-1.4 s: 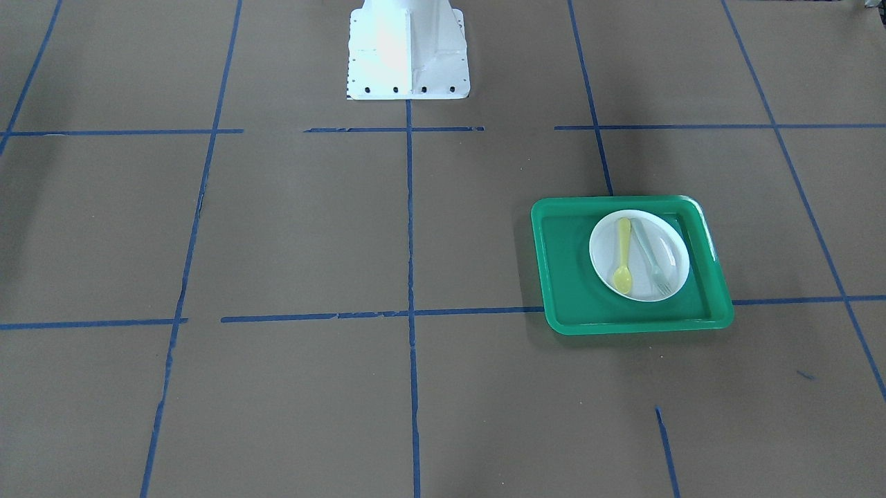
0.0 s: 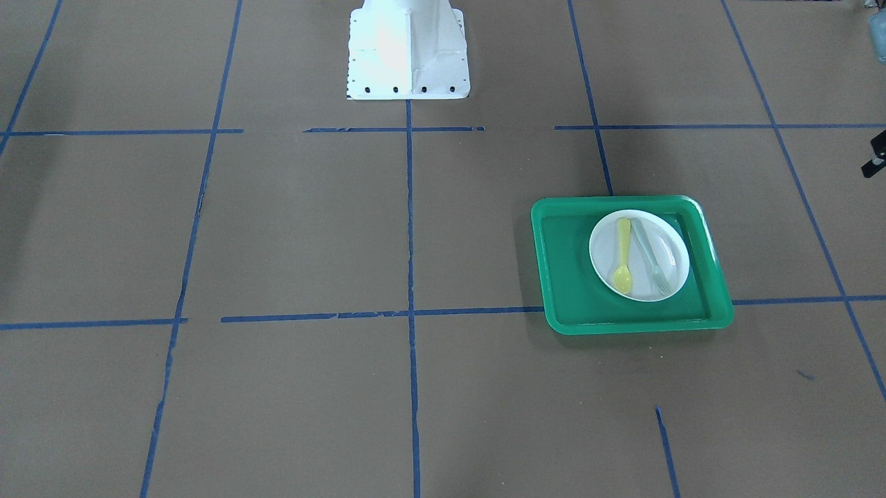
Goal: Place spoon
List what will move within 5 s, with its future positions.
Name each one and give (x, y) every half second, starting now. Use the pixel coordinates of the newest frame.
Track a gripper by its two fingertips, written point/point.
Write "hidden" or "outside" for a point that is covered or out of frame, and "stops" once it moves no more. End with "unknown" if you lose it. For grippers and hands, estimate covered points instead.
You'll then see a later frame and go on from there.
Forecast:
yellow plastic spoon: (623, 259) (623, 259) (623, 259) (623, 259) (623, 259) (623, 259) (623, 259) (622, 257) (622, 255) (607, 257) (592, 259)
robot's left gripper: outside/(865, 177) (825, 227)/(769, 214) (726, 256)/(673, 245) (679, 269)/(632, 259) (650, 268)/(627, 262) (641, 266)/(617, 259) (634, 263)/(616, 258) (631, 263)/(618, 259) (629, 259)/(620, 257) (633, 255)/(624, 255) (591, 256)/(582, 256)

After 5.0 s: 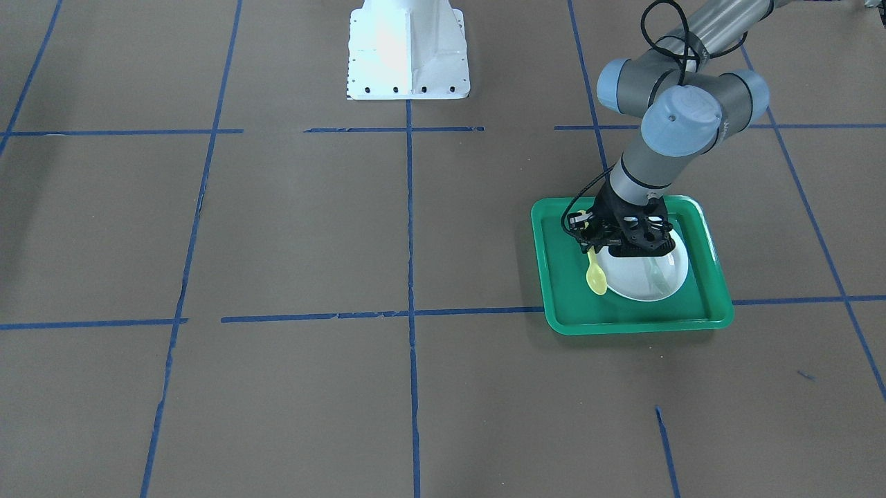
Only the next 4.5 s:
yellow plastic spoon: (592, 259) (580, 261) (568, 264) stops
robot's left gripper: (591, 256)/(582, 256) (569, 263)/(561, 263) (568, 266)/(559, 266) (574, 264)/(554, 265) (588, 262)/(557, 262) (684, 252)/(633, 253) (853, 235)/(792, 231) outside outside outside

